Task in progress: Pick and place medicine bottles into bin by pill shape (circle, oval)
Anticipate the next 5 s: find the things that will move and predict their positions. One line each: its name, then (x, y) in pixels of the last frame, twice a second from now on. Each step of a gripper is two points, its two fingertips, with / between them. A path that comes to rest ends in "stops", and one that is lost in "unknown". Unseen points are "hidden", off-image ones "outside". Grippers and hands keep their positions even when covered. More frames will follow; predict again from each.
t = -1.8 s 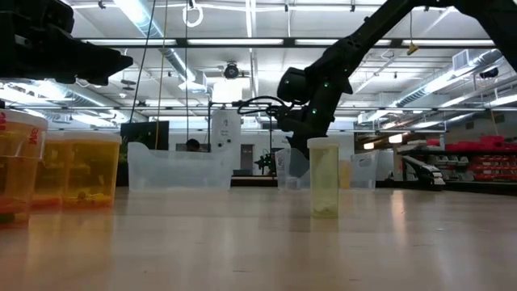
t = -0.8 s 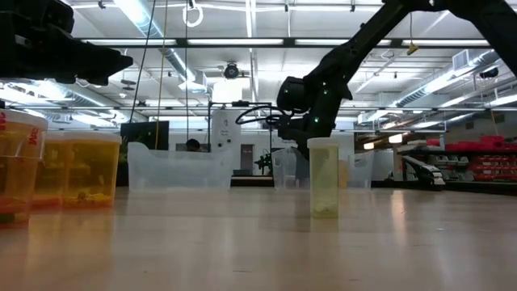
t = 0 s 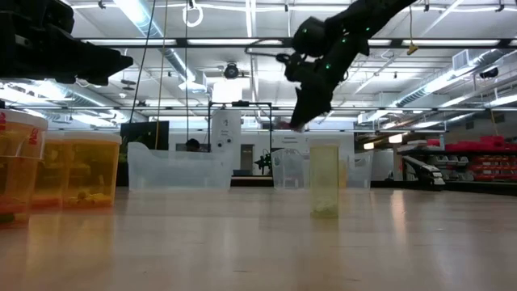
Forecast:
small clear bottle with pink pills: (289, 126) (294, 98) (297, 97) (293, 81) (284, 60) (276, 66) (268, 91) (264, 108) (264, 113) stops
robot's left gripper: (134, 64)/(122, 58) (134, 63)/(122, 58) (134, 54)/(123, 46) (135, 32)/(126, 18) (150, 56)/(146, 44) (184, 59)/(187, 51) (212, 68)/(217, 61) (230, 88)/(237, 82) (251, 110)/(258, 106) (257, 108)/(263, 105) (261, 108)/(265, 106)
robot's right gripper: (292, 127)/(294, 129) (297, 102)/(297, 106) (303, 106)/(301, 109) (297, 83)/(293, 87) (284, 64)/(281, 68) (281, 66)/(278, 69) (267, 102)/(266, 103) (267, 117)/(266, 117) stops

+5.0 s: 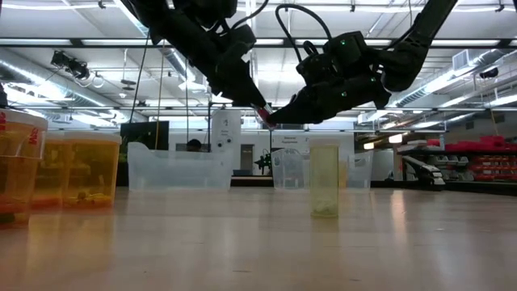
small clear bottle with pink pills: (264, 113) (264, 113) (264, 113) (271, 106) (290, 118) (303, 131) (306, 143) (310, 142) (311, 147) (303, 160) (299, 166)
robot's left gripper: (261, 108)/(265, 106) (261, 107)/(265, 106) (261, 107)/(265, 106) (270, 101)/(274, 99) (283, 111)/(288, 110) (301, 126)/(306, 126) (302, 133)/(307, 134) (304, 141)/(309, 141) (309, 145)/(314, 145) (300, 157)/(305, 157) (298, 159)/(301, 159)
robot's right gripper: (267, 119)/(266, 120) (267, 118)/(266, 119) (267, 118)/(266, 119) (275, 118)/(274, 120) (297, 122)/(297, 124) (316, 139)/(317, 141) (325, 142)/(328, 143) (331, 89)/(335, 93) stops

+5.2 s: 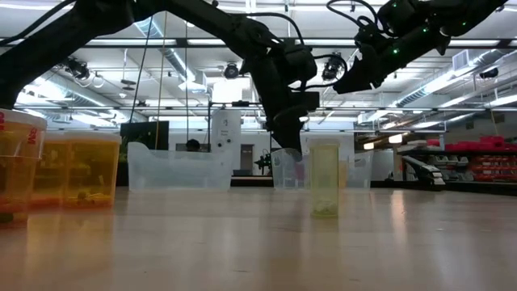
pale yellow pill bottle: (324, 178) (324, 178) (324, 178) (324, 178) (324, 178) (324, 178) (324, 178) (324, 178) (323, 177) (329, 166) (346, 141)
robot's left gripper: (296, 159)/(299, 160) (295, 160)/(297, 161) (294, 160)/(297, 161) (302, 137)/(306, 136) (312, 131)/(309, 123) (294, 128)/(300, 117) (284, 119)/(299, 105) (312, 173)/(333, 172) (315, 173)/(329, 172) (318, 172)/(326, 171) (345, 138)/(353, 135)
robot's right gripper: (334, 88)/(338, 92) (334, 88)/(338, 92) (334, 88)/(338, 92) (335, 89)/(338, 93) (342, 98)/(346, 99) (345, 99)/(349, 101) (344, 92)/(344, 98) stops

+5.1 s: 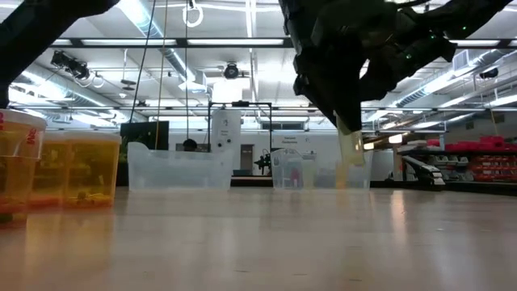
pale yellow pill bottle: (349, 136) (330, 135) (326, 132) (329, 135) (330, 141) (320, 159) (310, 171) stops
robot's left gripper: (344, 134)/(351, 132) (326, 137)/(328, 138) (327, 132)/(328, 133) (333, 125)/(334, 126) (336, 133)/(337, 135) (317, 156)/(318, 156) (312, 169)/(314, 169) (313, 168)/(314, 169) (312, 154)/(314, 155) (292, 113)/(292, 105) (230, 121)/(225, 113)
robot's right gripper: (346, 94)/(346, 101) (353, 100)/(353, 107) (352, 101)/(354, 106) (346, 96)/(351, 100) (353, 76)/(360, 78) (354, 80)/(361, 83) (352, 79)/(359, 83) (352, 78)/(358, 83) (353, 80)/(359, 84) (356, 85)/(361, 89) (356, 91)/(362, 96)

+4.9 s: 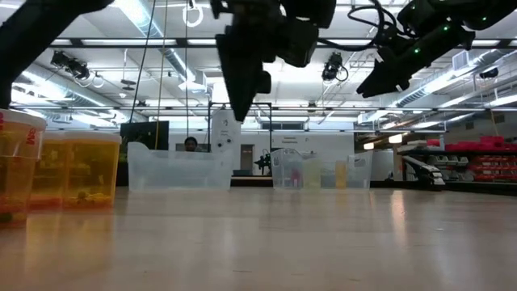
orange pill bottle with red pills: (47, 170) (47, 170) (47, 170) (47, 170) (47, 170) (47, 170) (47, 170) (52, 158) (111, 143) (187, 131) (200, 166)
robot's left gripper: (236, 121)/(232, 111) (194, 132)/(192, 126) (86, 76)/(85, 65) outside outside (2, 164)/outside (48, 177)/(34, 167) (57, 170)/(48, 163) (124, 139)/(120, 136) (193, 123)/(197, 123) (201, 162)/(205, 163)
robot's right gripper: (357, 91)/(363, 95) (350, 85)/(354, 91) (344, 76)/(347, 84) (341, 69)/(343, 77) (341, 70)/(343, 78) (340, 68)/(342, 75) stops

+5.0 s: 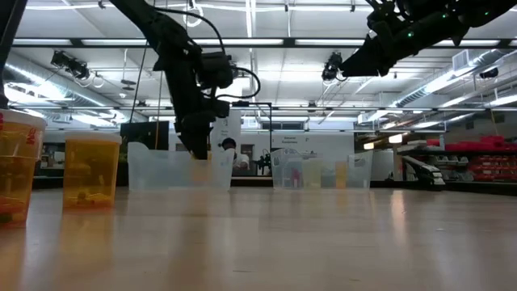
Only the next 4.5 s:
orange pill bottle with pale pills: (91, 171) (91, 171) (91, 171) (91, 171) (92, 171) (99, 171) (114, 167) (149, 155) (187, 130) (184, 132)
robot's left gripper: (201, 163)/(205, 164) (199, 161)/(204, 163) (210, 134)/(218, 124) (154, 119)/(160, 104) (40, 126)/(38, 123) (85, 182)/(93, 177) (107, 183)/(111, 179) (150, 166)/(153, 163) (186, 137)/(189, 136) (181, 138)/(183, 138)
robot's right gripper: (339, 68)/(342, 74) (340, 69)/(343, 76) (340, 69)/(343, 76) (339, 65)/(341, 71) (337, 59)/(338, 66) (336, 57)/(337, 65) (336, 58)/(337, 65) (336, 58)/(337, 65) (337, 60)/(338, 68) (339, 65)/(340, 72)

